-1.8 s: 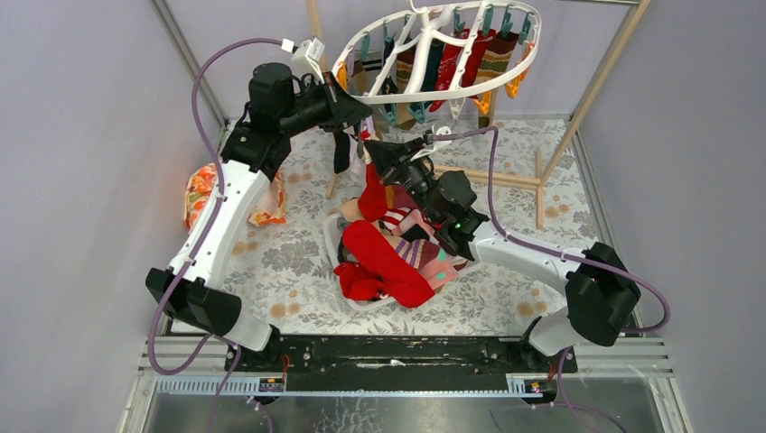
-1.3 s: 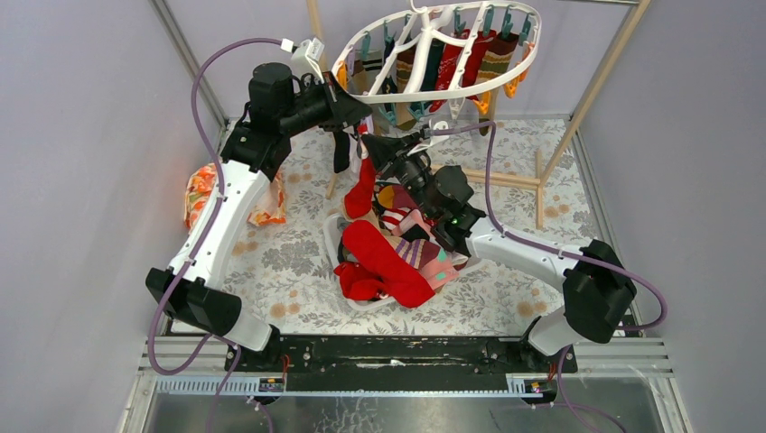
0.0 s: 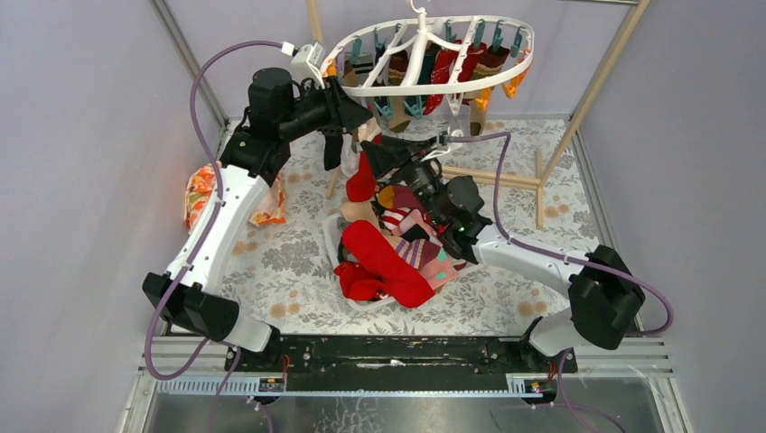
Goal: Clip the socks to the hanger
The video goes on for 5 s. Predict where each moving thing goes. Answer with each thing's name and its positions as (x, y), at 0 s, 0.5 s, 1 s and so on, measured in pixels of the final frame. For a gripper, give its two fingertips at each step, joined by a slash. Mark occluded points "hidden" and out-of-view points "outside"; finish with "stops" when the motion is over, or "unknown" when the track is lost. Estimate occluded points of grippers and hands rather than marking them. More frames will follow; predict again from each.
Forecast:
robot's left gripper: (364, 112)/(372, 112) (362, 111)/(370, 112) (361, 112)/(369, 112) (360, 111)/(368, 112) (341, 108)/(361, 109) (359, 102)/(379, 105) (356, 101)/(375, 102) (366, 103)/(381, 102) (372, 98)/(375, 98) stops
robot's right gripper: (363, 140)/(381, 135) (383, 126)/(392, 120) (387, 117)/(387, 110) (387, 112)/(387, 110) (381, 113)/(381, 113) (369, 116)/(370, 116) (369, 116)/(370, 116) (368, 117)/(369, 117) (363, 119)/(374, 115) (383, 178)/(408, 165) (398, 259)/(415, 244)

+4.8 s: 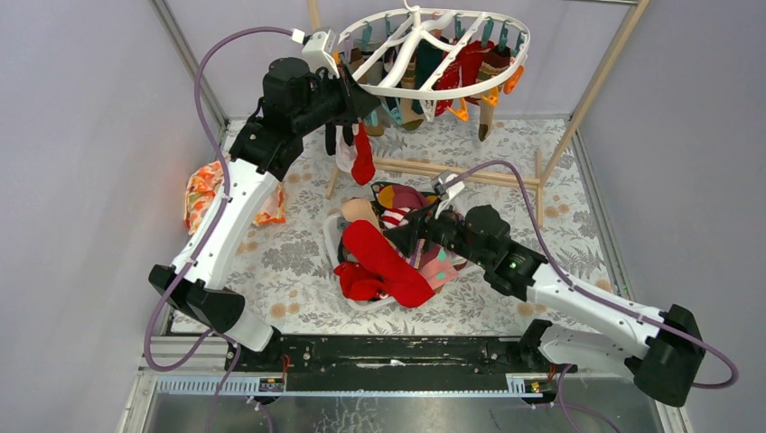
red sock with bear face: (388, 263) (388, 263) (387, 263) (410, 265) (449, 266) (455, 268) (429, 270) (403, 271) (387, 273) stops
robot's right gripper: (384, 232)/(404, 216) (420, 279)/(433, 266) (420, 296)/(430, 287) (419, 284)/(419, 284) (458, 241)/(458, 241) (445, 234)/(445, 234) (358, 230)/(370, 230) (349, 214)/(373, 203) (373, 249)/(385, 218) (355, 263)/(360, 241) (376, 239)/(376, 239)

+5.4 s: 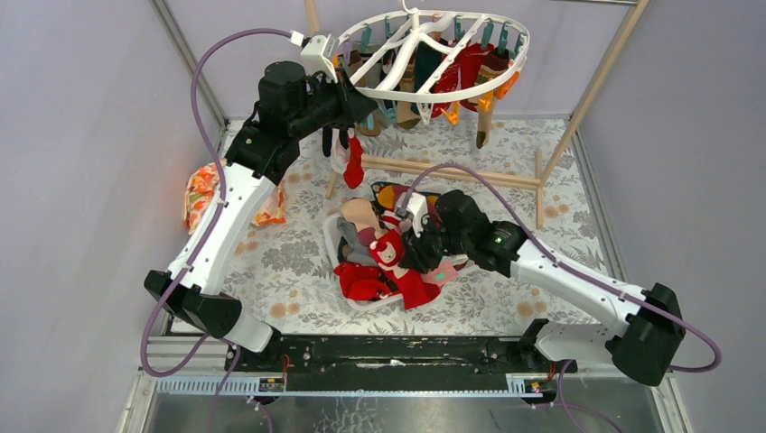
red sock with bear face: (403, 270) (405, 271) (405, 271) (403, 264) (396, 240) (387, 205) (380, 183) (373, 161) (372, 163) (372, 159) (374, 157)
robot's right gripper: (400, 265)/(405, 256) (387, 243)/(398, 231) (386, 239)/(393, 232) (391, 237)/(391, 237) (398, 193)/(398, 193) (387, 157)/(387, 157) (381, 138)/(381, 138) (380, 130)/(380, 130) (378, 125)/(378, 125) (375, 119)/(375, 119) (374, 117)/(374, 117)

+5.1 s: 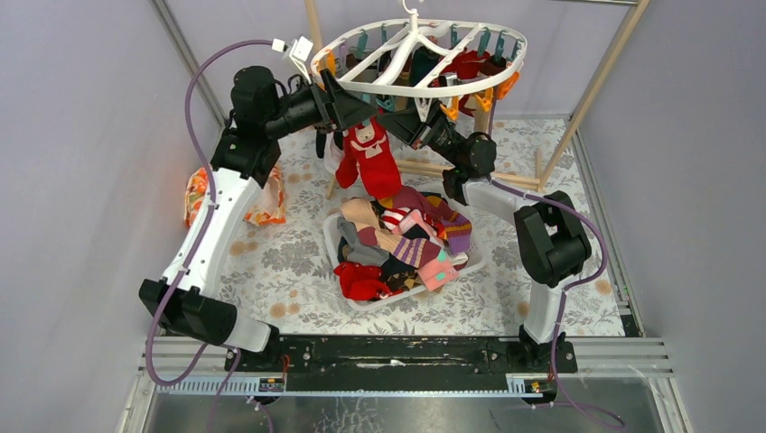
red sock with pale cuff: (347, 158) (349, 157) (348, 157) (352, 155) (351, 153) (350, 150) (351, 145) (341, 147) (346, 144) stops
red sock with bear face: (375, 157) (366, 159) (361, 158) (356, 148) (352, 147) (352, 145) (365, 127) (354, 138) (364, 124) stops
robot's left gripper: (362, 109)/(378, 108) (355, 140)/(369, 142) (360, 140)/(360, 140) (355, 133)/(355, 133) (351, 129)/(351, 129) (336, 126)/(357, 127) (332, 118)/(354, 119) (351, 101)/(372, 101) (352, 98)/(373, 96) (359, 92)/(377, 90) (366, 87)/(367, 87)
robot's right gripper: (375, 116)/(374, 116) (375, 118)/(373, 117) (389, 128)/(383, 124) (399, 111)/(392, 105) (391, 111)/(386, 107) (382, 113)/(382, 113) (377, 112)/(377, 112) (370, 111)/(370, 111) stops

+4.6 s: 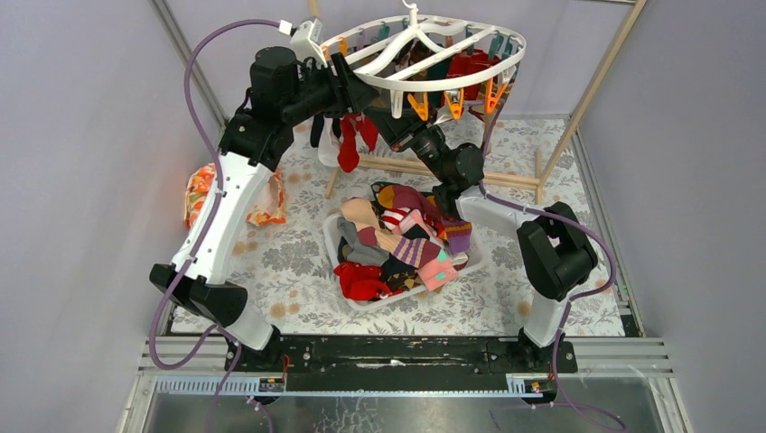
red sock with bear face: (364, 124) (361, 130) (358, 135) stops
beige sock with purple stripes: (390, 238) (390, 238) (390, 238) (390, 238) (390, 238) (387, 235) (385, 227) (407, 233) (423, 240) stops
robot's right gripper: (365, 108)/(365, 108) (365, 111)/(368, 107) (382, 169)/(395, 160) (398, 206)/(410, 197) (391, 233)/(411, 223) (414, 254)/(428, 255) (419, 232)/(419, 232) (452, 239)/(452, 239) (430, 221)/(455, 214) (363, 232)/(383, 218) (377, 215)/(380, 213)

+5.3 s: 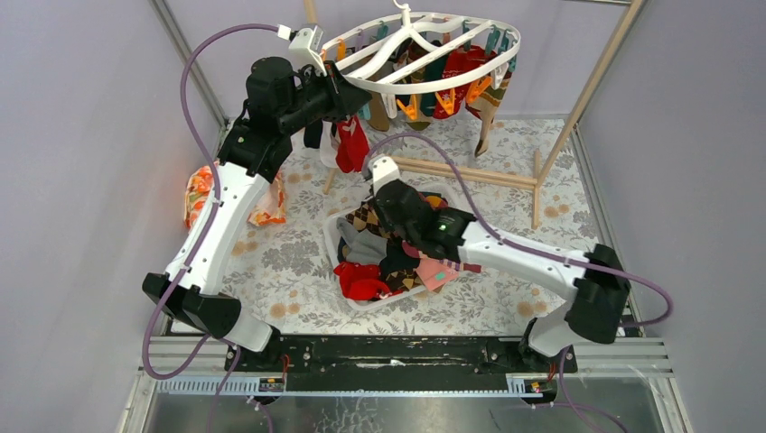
beige sock with purple stripes: (423, 240) (417, 246) (414, 257) (415, 258) (416, 256) (416, 255) (415, 255) (414, 255) (410, 252) (404, 249) (397, 252)
robot's right gripper: (383, 205)/(383, 205) (379, 229)/(379, 229) (379, 263)/(387, 251) (425, 234)/(453, 233) (458, 257)/(477, 275) (451, 256)/(469, 273) (453, 248)/(467, 265) (454, 246)/(468, 263) (446, 250)/(450, 255) (432, 211)/(432, 211) (392, 227)/(413, 232)

